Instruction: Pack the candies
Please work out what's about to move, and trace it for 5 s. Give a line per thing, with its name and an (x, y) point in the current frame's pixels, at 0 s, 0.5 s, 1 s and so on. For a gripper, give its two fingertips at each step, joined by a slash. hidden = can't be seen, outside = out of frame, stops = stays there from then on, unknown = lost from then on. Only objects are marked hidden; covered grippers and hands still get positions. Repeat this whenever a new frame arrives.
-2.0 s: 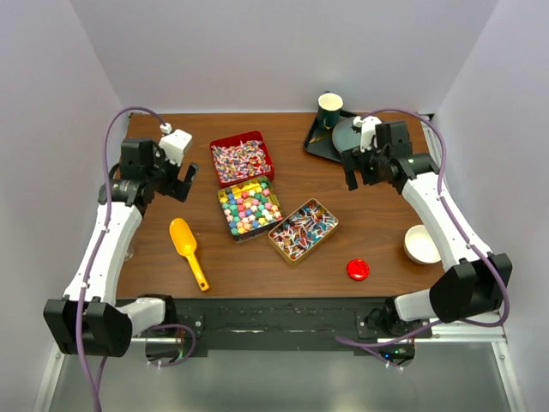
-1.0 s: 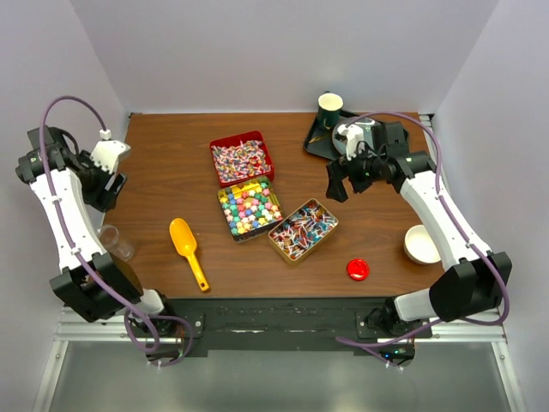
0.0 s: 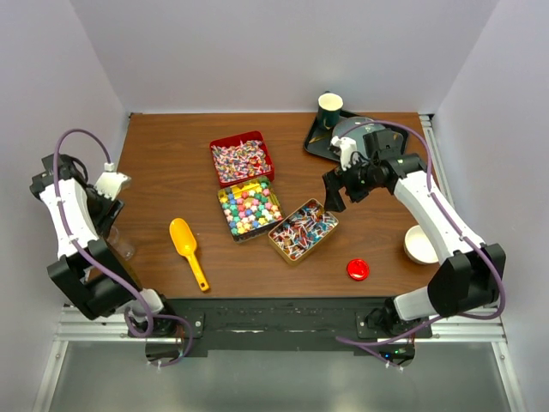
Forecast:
clear glass jar: (119, 243) (124, 240) (154, 213) (230, 242) (253, 262) stops
gold tin of lollipops: (303, 231) (303, 231) (303, 231) (303, 231) (303, 231) (303, 229) (307, 215) (309, 204) stops
robot's left gripper: (91, 228)/(107, 236) (104, 234)/(107, 235) (142, 201)/(143, 202) (231, 230)/(231, 231) (250, 243)/(250, 244) (251, 234)/(256, 254) (197, 187)/(215, 204) (142, 216)/(164, 226) (161, 221)/(174, 229) (181, 227)/(182, 227) (171, 212)/(172, 212)
robot's right gripper: (325, 208)/(345, 194) (325, 208)/(345, 194) (328, 210)/(349, 197) (338, 210)/(361, 200) (340, 214)/(361, 203) (317, 214)/(335, 201) (312, 198)/(330, 185) (301, 178)/(320, 166) (309, 172)/(332, 157) (311, 197)/(331, 182) (303, 189)/(321, 172)

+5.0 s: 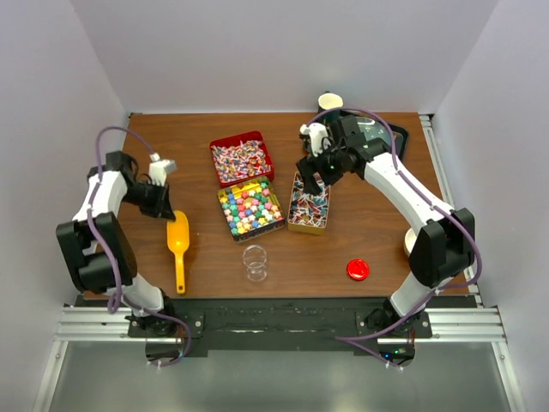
yellow plastic scoop: (178, 248) (200, 206) (210, 192) (213, 191) (214, 188) (261, 176) (285, 171) (282, 176) (277, 180) (273, 184) (264, 197)
robot's left gripper: (174, 218)/(174, 218) (176, 185)/(176, 185) (181, 181)/(181, 180) (183, 181)/(183, 181) (183, 179)/(183, 179) (175, 189)/(186, 183) (205, 219)/(219, 221) (219, 242)/(233, 244) (222, 240)/(236, 240) stops
robot's right gripper: (305, 191)/(323, 175) (242, 196)/(256, 172) (223, 207)/(234, 182) (222, 210)/(231, 189) (227, 199)/(229, 194) (288, 172)/(291, 165) (299, 171)/(298, 164) (294, 172)/(291, 166) (281, 167)/(276, 162) (285, 173)/(280, 168) (286, 187)/(282, 182)

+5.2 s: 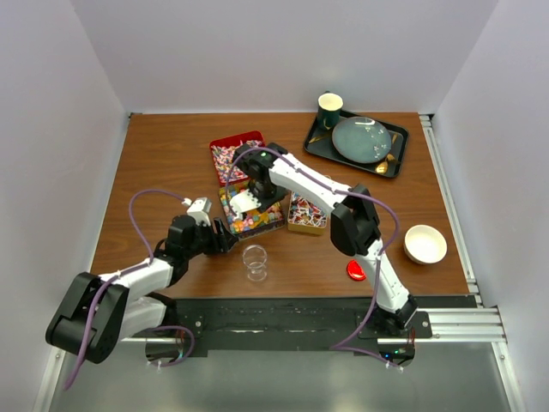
yellow plastic scoop: (259, 203) (255, 211) (254, 215) (254, 213) (258, 209) (272, 200) (277, 210) (280, 219) (282, 228) (282, 235) (279, 238)
teal star candy: (233, 225) (226, 226) (216, 227) (200, 229) (188, 229) stops
robot's left gripper: (222, 238)/(236, 238) (221, 237)/(235, 237) (213, 206)/(228, 209) (192, 199)/(209, 201) (169, 192)/(189, 193) (170, 193)/(192, 196) (174, 194)/(194, 195) (175, 197)/(195, 198) stops
robot's right gripper: (280, 198)/(276, 194) (279, 211)/(276, 205) (274, 217)/(272, 211) (274, 219)/(273, 214) (279, 221)/(280, 215) (296, 207)/(296, 200) (316, 214)/(314, 207) (312, 218)/(309, 211) (310, 216)/(307, 209) (310, 221)/(306, 214) (307, 220)/(302, 213)

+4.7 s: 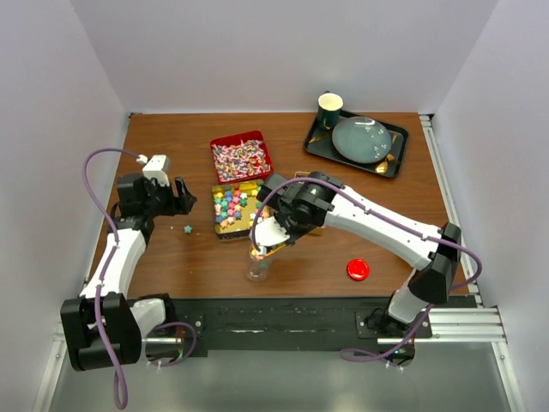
yellow plastic scoop: (282, 239) (276, 237) (275, 237) (297, 212) (274, 185) (264, 188) (259, 200) (254, 211) (255, 216) (254, 222) (252, 225)
square tin of star candies: (242, 210) (242, 210) (242, 210) (242, 210) (242, 210) (243, 211) (244, 211) (245, 212) (247, 217) (245, 221) (240, 227)
robot's left gripper: (175, 197)/(195, 199) (175, 200)/(195, 200) (178, 198)/(197, 199) (201, 201)/(217, 207) (193, 213)/(207, 212) (198, 233)/(208, 230) (205, 232)/(215, 228) (209, 231)/(219, 227) (209, 231)/(219, 227) (201, 215)/(213, 211) (197, 203)/(211, 198)
robot's right gripper: (309, 220)/(304, 214) (304, 218)/(300, 211) (303, 216)/(298, 209) (334, 206)/(332, 198) (306, 182)/(303, 175) (289, 175)/(285, 169) (275, 182)/(270, 176) (274, 200)/(269, 195) (278, 212)/(274, 206) (277, 216)/(273, 211) (277, 224)/(274, 218)

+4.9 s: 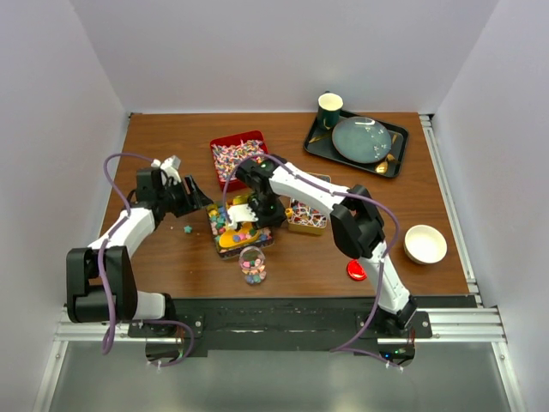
yellow plastic scoop: (251, 228) (261, 202) (271, 211) (275, 226) (277, 232) (275, 228) (276, 226) (277, 221) (289, 201) (301, 188) (302, 186)
square tin of star candies: (240, 227) (240, 226) (240, 226) (240, 226) (240, 226) (240, 226) (240, 226) (240, 226) (240, 226) (216, 219) (187, 206)
teal star candy: (188, 229) (188, 229) (188, 229) (188, 229) (188, 229) (188, 229) (188, 229) (188, 229) (188, 229) (172, 232) (157, 233)
robot's left gripper: (198, 207)/(211, 202) (195, 193)/(210, 191) (193, 197)/(208, 194) (192, 196)/(207, 194) (191, 195)/(207, 193) (191, 195)/(207, 193) (191, 194)/(207, 191) (190, 198)/(205, 195) (201, 218)/(215, 215) (175, 209)/(190, 206) (150, 184)/(167, 185)
robot's right gripper: (278, 225)/(274, 220) (289, 202)/(287, 196) (307, 197)/(304, 190) (304, 201)/(299, 195) (304, 202)/(298, 197) (301, 200)/(295, 194) (302, 205)/(295, 199) (301, 203)/(295, 198) (326, 177)/(324, 169) (333, 191)/(333, 184) (330, 192)/(330, 185)

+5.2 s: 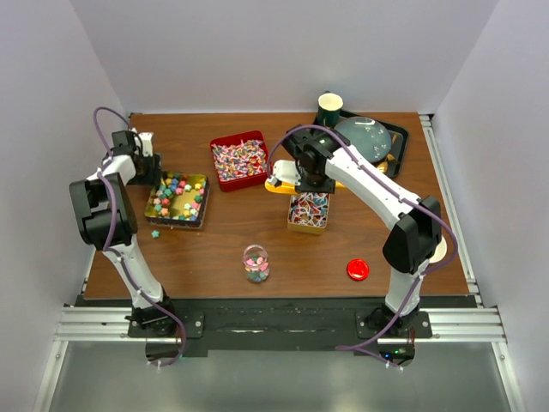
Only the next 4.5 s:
yellow plastic scoop: (302, 186) (306, 178) (328, 171) (333, 174) (333, 174) (331, 171) (312, 172) (284, 179) (273, 183) (270, 185)
red tin of swirl candies: (241, 160) (241, 160) (241, 160) (243, 163) (246, 180) (248, 197) stops
robot's left gripper: (141, 183)/(159, 183) (149, 142)/(170, 144) (246, 163)/(254, 175) (252, 178)/(254, 183) (252, 207)/(252, 208) (249, 217)/(250, 223) (230, 177)/(239, 180) (237, 183)/(242, 180) (239, 184)/(242, 182) (242, 185)/(242, 185)
robot's right gripper: (331, 190)/(331, 183) (334, 184)/(334, 177) (352, 183)/(354, 176) (354, 188)/(356, 182) (354, 188)/(356, 181) (355, 184)/(357, 177) (338, 177)/(339, 170) (309, 183)/(308, 176) (297, 184)/(296, 177) (292, 187)/(292, 180)

